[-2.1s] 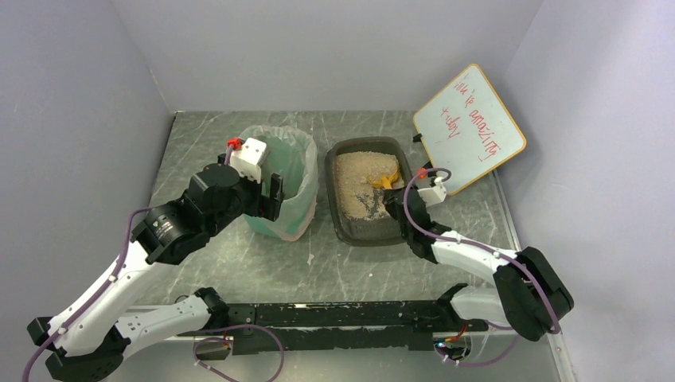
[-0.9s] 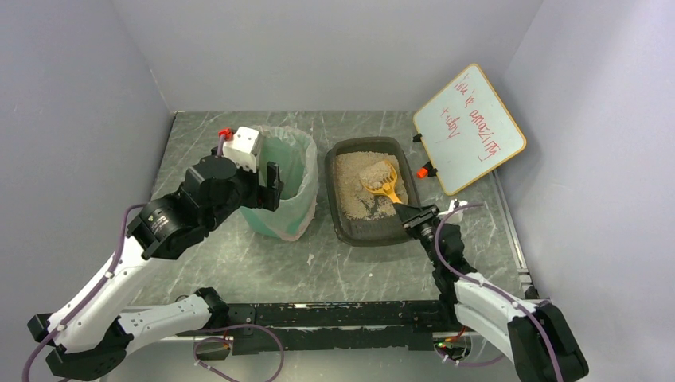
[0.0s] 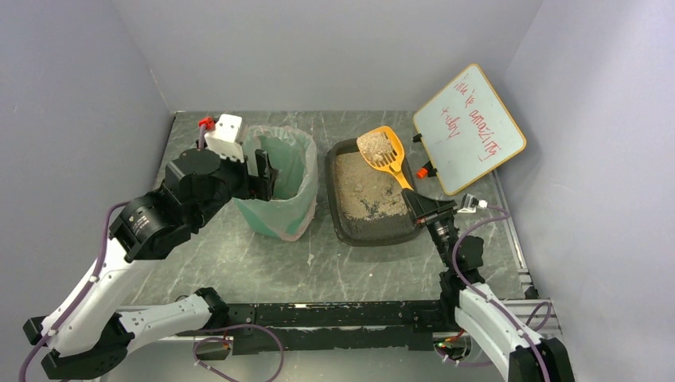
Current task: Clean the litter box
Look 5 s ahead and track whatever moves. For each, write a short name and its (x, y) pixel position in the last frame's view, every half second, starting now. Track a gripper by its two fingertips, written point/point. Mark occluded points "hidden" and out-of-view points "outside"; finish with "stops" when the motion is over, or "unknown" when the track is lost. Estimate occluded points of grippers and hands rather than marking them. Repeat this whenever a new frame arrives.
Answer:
yellow slotted litter scoop: (386, 157) (387, 160) (387, 165) (390, 166) (390, 165) (389, 166) (390, 166) (389, 160) (355, 156) (314, 157) (273, 157)
robot's left gripper: (242, 163)/(277, 171) (241, 162)/(276, 170) (240, 162)/(276, 170) (241, 163)/(276, 170) (241, 163)/(276, 170) (238, 165)/(273, 173) (237, 168)/(272, 175) (233, 168)/(269, 176) (217, 166)/(256, 171) (209, 166)/(248, 170) (208, 166)/(247, 170)
robot's right gripper: (405, 188)/(404, 190) (406, 191)/(405, 192) (406, 194)/(405, 197) (408, 192)/(408, 194) (409, 191)/(409, 194) (407, 193)/(407, 195) (408, 193)/(407, 196) (410, 187)/(410, 190) (391, 160)/(391, 161) (331, 155)/(333, 155) (294, 169)/(299, 164)

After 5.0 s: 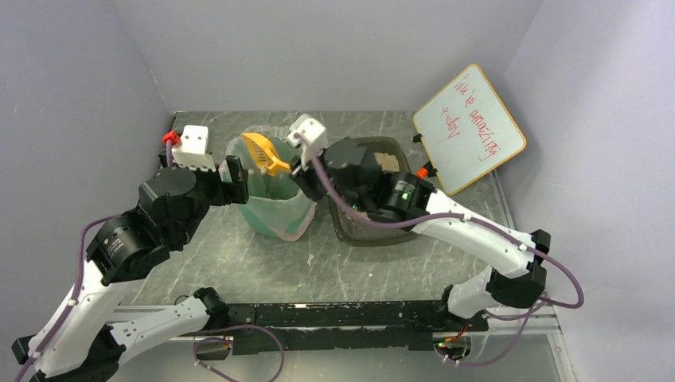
yellow slotted litter scoop: (269, 157) (290, 144) (336, 147) (374, 181) (377, 203) (367, 198) (360, 189) (364, 186) (375, 183) (382, 176) (386, 179)
robot's left gripper: (208, 166)/(247, 170) (204, 167)/(244, 170) (213, 166)/(252, 170) (226, 165)/(263, 170) stops
robot's right gripper: (292, 172)/(297, 168) (302, 172)/(306, 166) (368, 160)/(374, 157) (387, 203)/(392, 204) (388, 210)/(393, 212) (377, 207)/(380, 210) (366, 198)/(368, 202) (370, 197)/(372, 200) (387, 201)/(388, 203) (398, 198)/(399, 200) (409, 200)/(409, 202)

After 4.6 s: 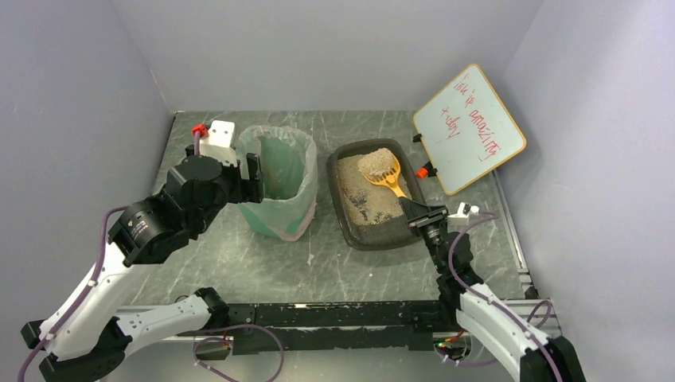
yellow slotted litter scoop: (384, 174) (387, 180) (386, 176) (388, 177) (384, 183) (382, 185) (382, 184) (383, 184) (382, 179) (382, 167) (368, 143)
robot's right gripper: (401, 197)/(402, 199) (407, 202)/(408, 204) (409, 200)/(409, 202) (411, 201)/(411, 204) (409, 204)/(409, 206) (403, 209)/(403, 212) (407, 206)/(407, 208) (406, 206)/(406, 209) (407, 205)/(407, 207) (406, 197)/(407, 200) (401, 168)/(402, 170)

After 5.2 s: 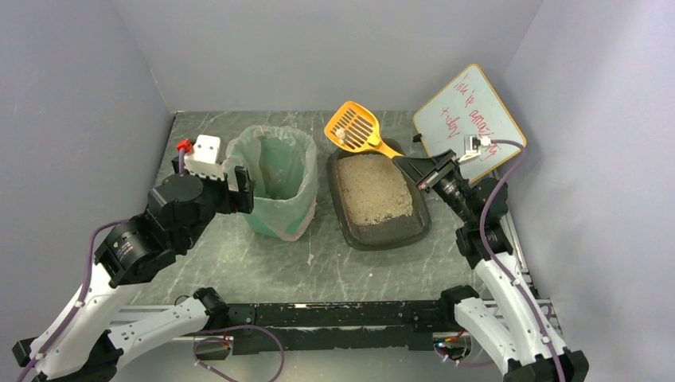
yellow slotted litter scoop: (361, 133) (316, 136) (301, 141) (331, 133) (361, 150) (383, 202) (369, 206) (358, 196) (353, 181) (351, 171) (356, 169)
dark grey litter box: (378, 194) (378, 194) (378, 194) (378, 194) (378, 194) (378, 194) (377, 194) (369, 192) (364, 187) (361, 183) (361, 182)
robot's right gripper: (393, 157)/(394, 158) (347, 149)/(350, 149) (314, 154)/(320, 152) (331, 144)/(337, 141) (380, 172)/(385, 171) (393, 215)/(398, 216) (379, 212)/(383, 214) (369, 204)/(372, 207) (365, 192)/(367, 196) (363, 183)/(364, 187) (369, 183)/(370, 186)

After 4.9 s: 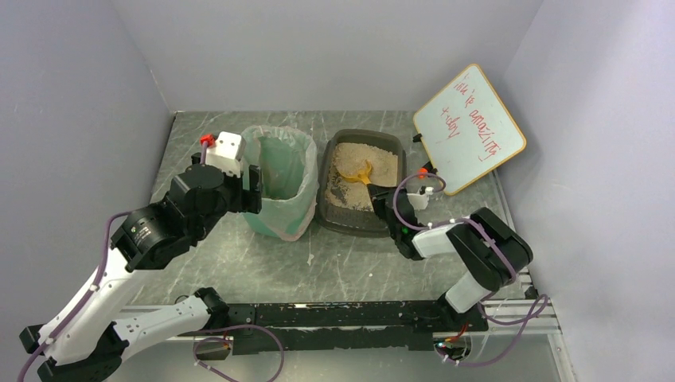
yellow slotted litter scoop: (355, 170) (359, 167) (364, 167) (370, 170) (373, 172) (376, 173) (371, 171) (370, 166) (365, 146) (323, 141) (282, 153)
robot's left gripper: (229, 177)/(262, 185) (225, 178)/(258, 185) (224, 179)/(257, 186) (224, 179)/(257, 186) (227, 178)/(260, 185) (228, 178)/(261, 185) (230, 176)/(263, 184) (230, 176)/(263, 184) (215, 176)/(253, 182) (207, 178)/(247, 183) (201, 181)/(241, 186)
robot's right gripper: (369, 185)/(370, 189) (367, 175)/(368, 178) (372, 180)/(374, 183) (384, 185)/(385, 188) (397, 191)/(397, 193) (400, 191)/(400, 193) (398, 189)/(398, 192) (394, 187)/(394, 189) (396, 171)/(396, 173) (357, 137)/(359, 136) (302, 169)/(306, 164)

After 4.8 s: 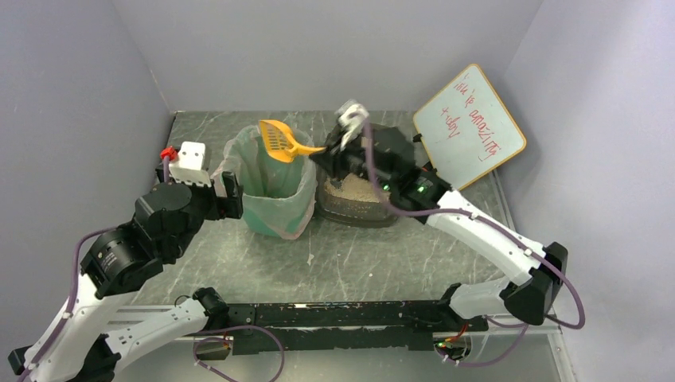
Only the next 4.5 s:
yellow slotted litter scoop: (286, 144) (297, 141) (339, 137) (372, 159) (375, 174) (365, 176) (360, 177) (358, 178) stops
robot's left gripper: (203, 181)/(243, 185) (199, 182)/(238, 187) (200, 183)/(240, 187) (208, 185)/(246, 189) (210, 187)/(248, 190) (212, 187)/(249, 190) (210, 189)/(248, 192) (210, 190)/(247, 192) (214, 195)/(250, 198) (214, 198)/(249, 201)
robot's right gripper: (310, 155)/(314, 152) (309, 163)/(312, 157) (358, 158)/(364, 155) (387, 169)/(392, 170) (388, 184)/(391, 188) (374, 184)/(376, 188) (371, 180)/(374, 188) (377, 175)/(382, 187) (389, 179)/(397, 191) (390, 181)/(412, 190)

